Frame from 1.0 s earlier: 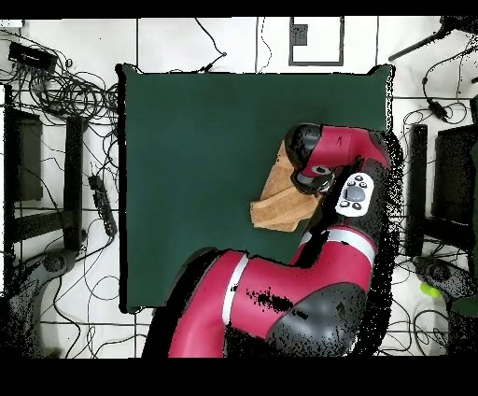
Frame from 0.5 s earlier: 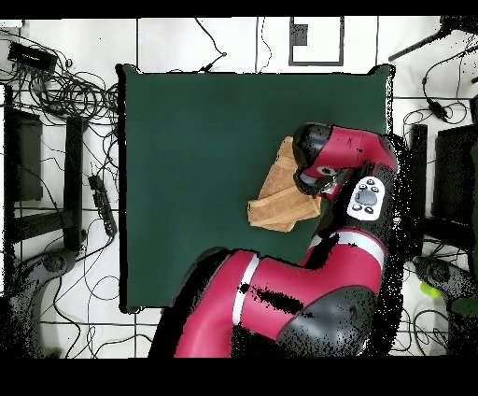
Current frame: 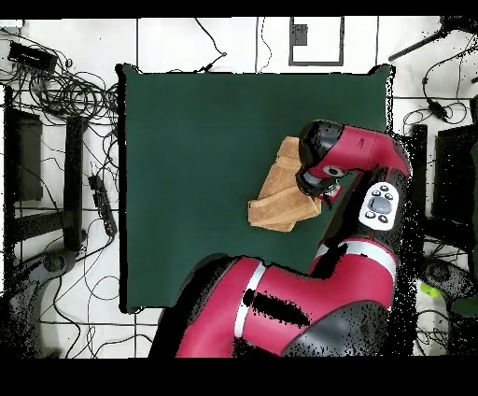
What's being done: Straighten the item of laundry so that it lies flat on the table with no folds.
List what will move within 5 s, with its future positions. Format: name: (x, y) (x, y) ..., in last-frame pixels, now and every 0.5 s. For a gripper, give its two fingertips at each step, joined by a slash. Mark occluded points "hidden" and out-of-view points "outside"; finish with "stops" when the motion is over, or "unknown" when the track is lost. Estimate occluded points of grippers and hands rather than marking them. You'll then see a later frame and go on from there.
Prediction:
gripper: (317, 200)/(329, 207) (319, 201)/(332, 209) (326, 198)/(326, 198) (331, 184)/(332, 185) (320, 186)/(332, 194) (313, 194)/(325, 201) (305, 188)/(317, 196) (292, 173)/(304, 182) (281, 167)/(294, 176) (287, 173)/(299, 181) (286, 186)/(299, 192)

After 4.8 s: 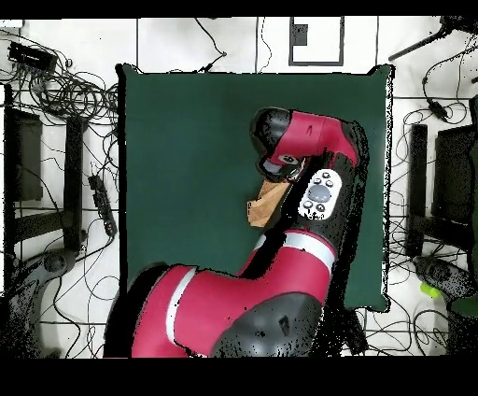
gripper: (288, 181)/(301, 188) (290, 190)/(302, 196) (297, 193)/(309, 200) (296, 194)/(308, 201) (294, 192)/(306, 202) (295, 188)/(306, 198) (289, 178)/(300, 188) (284, 175)/(294, 185) (288, 182)/(299, 192) stops

